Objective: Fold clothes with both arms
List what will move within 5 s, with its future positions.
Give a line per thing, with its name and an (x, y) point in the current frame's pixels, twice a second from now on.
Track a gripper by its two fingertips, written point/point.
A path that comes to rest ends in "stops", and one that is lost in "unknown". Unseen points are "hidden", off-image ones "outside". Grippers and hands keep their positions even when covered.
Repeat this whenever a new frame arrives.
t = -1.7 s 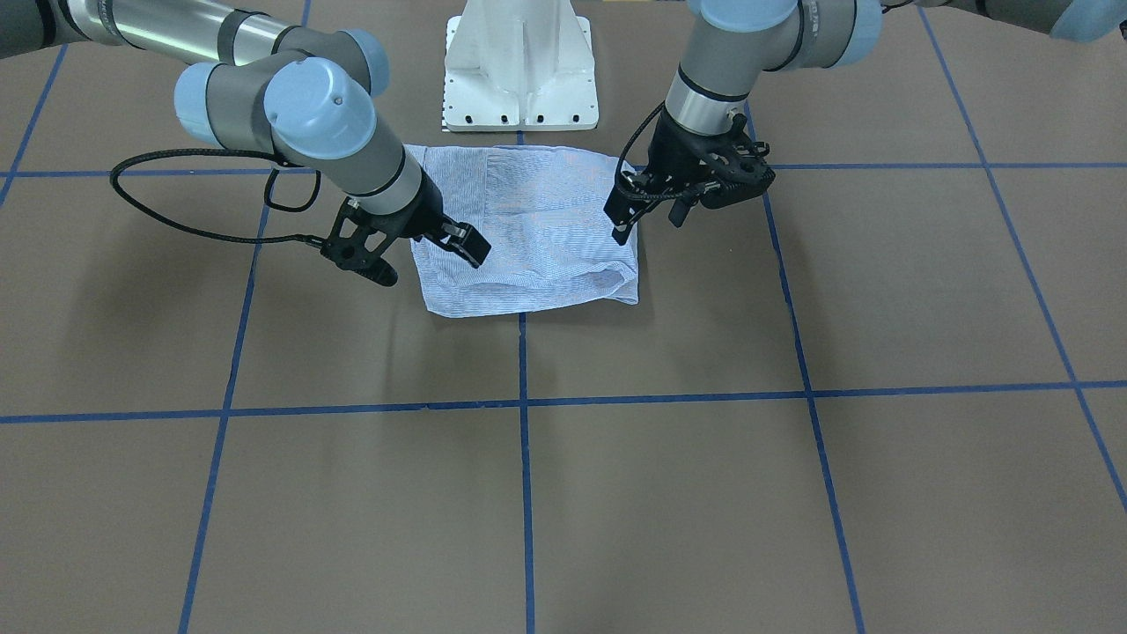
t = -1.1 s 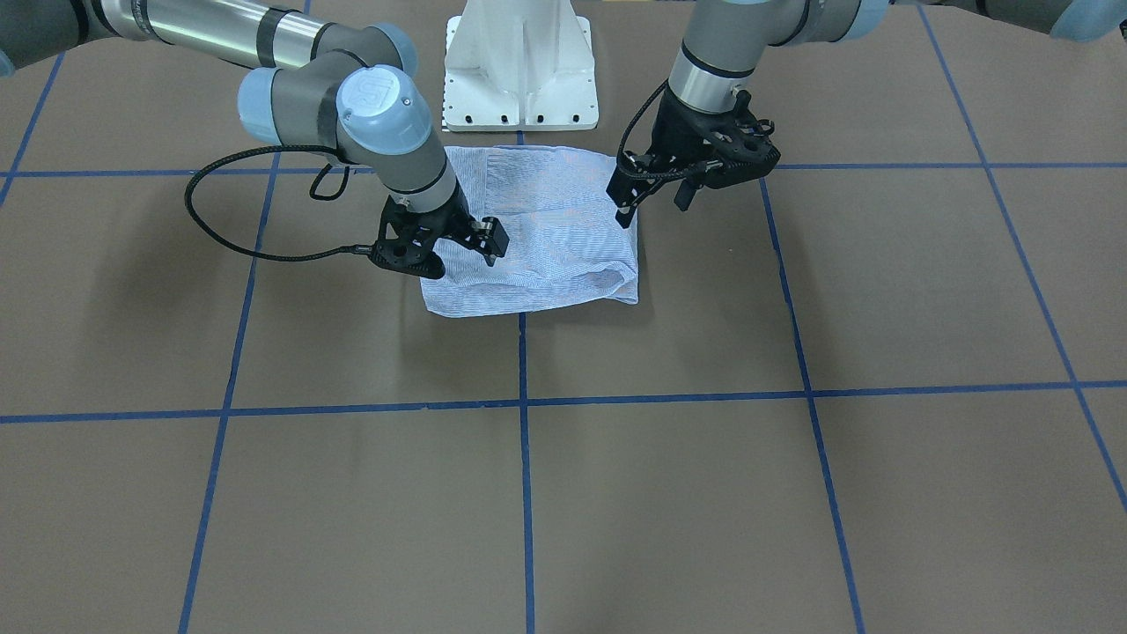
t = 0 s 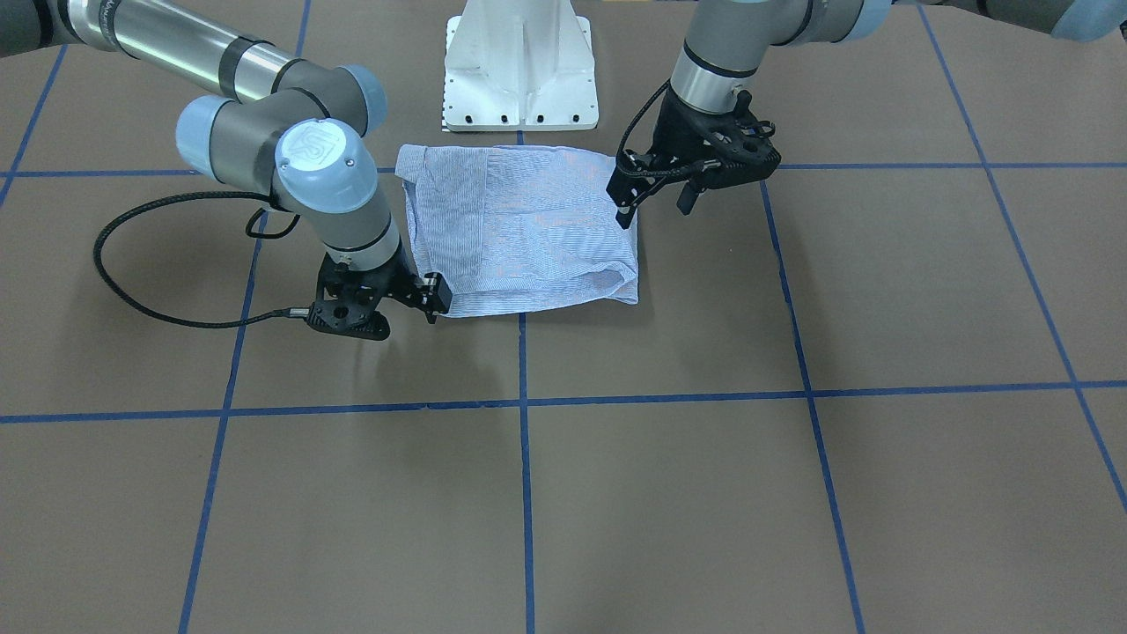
robot's left gripper: (691, 220)/(632, 230) (795, 261)/(725, 263) (988, 304)/(903, 300) outside/(1121, 338) outside outside outside outside outside outside outside
robot's right gripper: (422, 326)/(358, 317) (314, 361)/(239, 361) (139, 362)/(55, 374) outside outside outside outside outside outside outside outside

